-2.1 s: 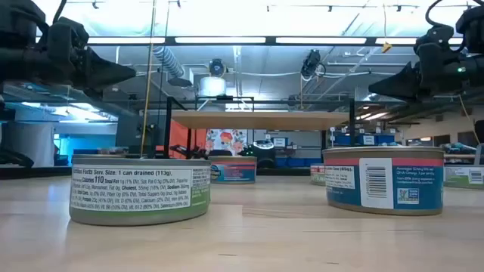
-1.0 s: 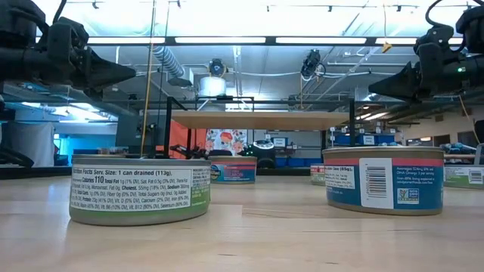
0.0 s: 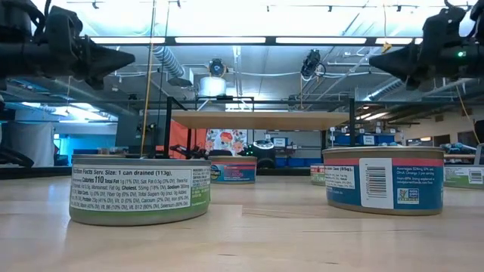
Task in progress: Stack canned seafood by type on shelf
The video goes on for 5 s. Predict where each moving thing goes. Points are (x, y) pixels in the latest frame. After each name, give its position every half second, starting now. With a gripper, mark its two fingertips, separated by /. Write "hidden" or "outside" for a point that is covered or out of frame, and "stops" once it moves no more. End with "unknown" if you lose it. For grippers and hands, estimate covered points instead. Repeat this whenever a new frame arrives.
robot's right gripper: (367, 61)/(367, 62) (346, 73)/(346, 73) (335, 67)/(335, 67) (398, 82)/(398, 82) (401, 103)/(401, 103) (400, 126)/(404, 126) (416, 148)/(418, 148) (409, 155)/(411, 153) (410, 147)/(416, 146) (421, 153)/(430, 152) (413, 153)/(422, 152)

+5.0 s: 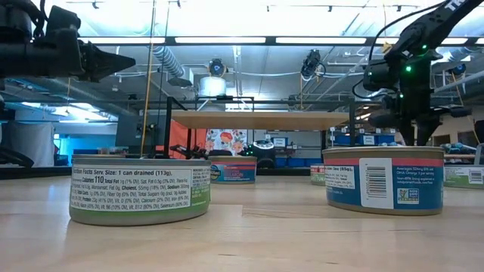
green tuna can: (335, 175) (335, 175) (335, 175) (335, 175) (335, 175) (318, 175) (310, 175) (310, 175) (307, 175) (293, 174) (293, 174)
blue and pink salmon can: hidden hidden hidden hidden (395, 165) hidden (353, 166) (351, 171) hidden (344, 160) (341, 159)
robot's right gripper: (413, 153)/(422, 152) (417, 167)/(425, 166) (428, 161)/(429, 161) (429, 149)/(429, 150) (405, 142)/(405, 142) (403, 159)/(405, 159) (374, 148)/(384, 151) (379, 162)/(382, 163) (370, 152)/(371, 152) (348, 132)/(348, 132) (345, 126)/(345, 126)

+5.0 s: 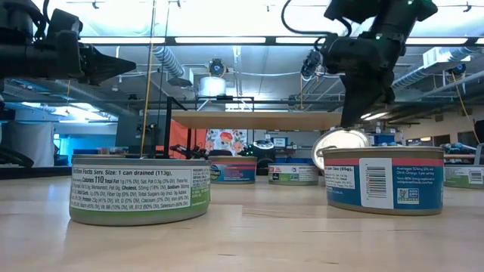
blue and pink salmon can: (341, 159) (340, 158) (340, 157) (340, 157) (341, 157) (341, 157) (341, 157) (322, 137) (298, 111) (237, 83) (210, 91)
robot's left gripper: (135, 65)/(135, 65) (135, 65)/(135, 65) (135, 66)/(135, 66) (135, 67)/(135, 67) (132, 74)/(132, 74) (142, 86)/(141, 86) (144, 85)/(143, 84) (144, 85)/(143, 84) (144, 84)/(143, 84) stops
robot's right gripper: (345, 126)/(345, 126) (334, 113)/(334, 114) (325, 104)/(335, 112) (332, 126)/(345, 130) (335, 124)/(346, 132) (336, 124)/(343, 133) (339, 130)/(345, 138) (342, 138)/(346, 145) (304, 94)/(310, 108) (234, 59)/(243, 74) (217, 80)/(223, 95)

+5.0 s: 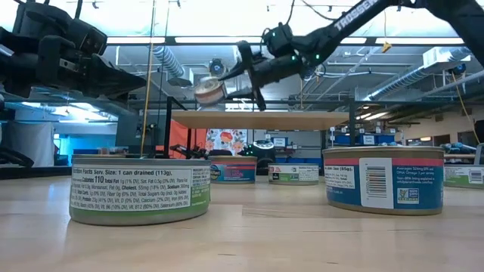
blue and pink salmon can: (210, 91) (213, 106) (214, 108) (214, 109) (213, 109) (213, 109) (212, 109) (210, 109) (207, 110) stops
robot's right gripper: (217, 80)/(223, 95) (221, 92)/(228, 107) (221, 93)/(231, 111) (220, 91)/(231, 109) (223, 80)/(233, 92) (230, 95)/(231, 95) (227, 103)/(227, 103) (218, 109)/(219, 109) stops

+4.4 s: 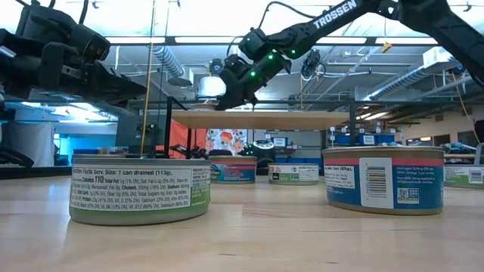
green tuna can: hidden hidden hidden hidden hidden hidden hidden hidden hidden (29, 176) (85, 175)
robot's left gripper: (145, 89)/(145, 88) (146, 88)/(145, 88) (146, 87)/(145, 87) (150, 74)/(149, 74) (153, 56)/(152, 55) (127, 9)/(126, 8) (9, 78)/(8, 77) outside outside (51, 165)/(50, 165) (143, 159)/(142, 159)
robot's right gripper: (216, 108)/(217, 108) (216, 106)/(217, 106) (218, 99)/(218, 99) (241, 81)/(241, 81) (257, 66)/(257, 66) (273, 74)/(273, 75) (273, 77)/(273, 77) (273, 78)/(273, 79) (278, 83)/(278, 84) stops

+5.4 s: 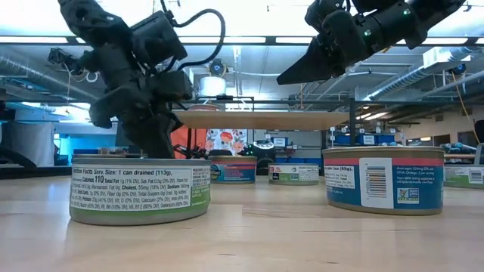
robot's left gripper: (175, 166)/(175, 166) (147, 139)/(146, 138) (149, 160)/(141, 159) (139, 170)/(136, 170) (157, 150)/(157, 150) (185, 130)/(185, 130) (188, 125)/(188, 125) (188, 146)/(187, 144) (188, 169)/(187, 168) (181, 168)/(181, 168) (197, 139)/(197, 139)
robot's right gripper: (278, 82)/(278, 82) (278, 91)/(278, 91) stops

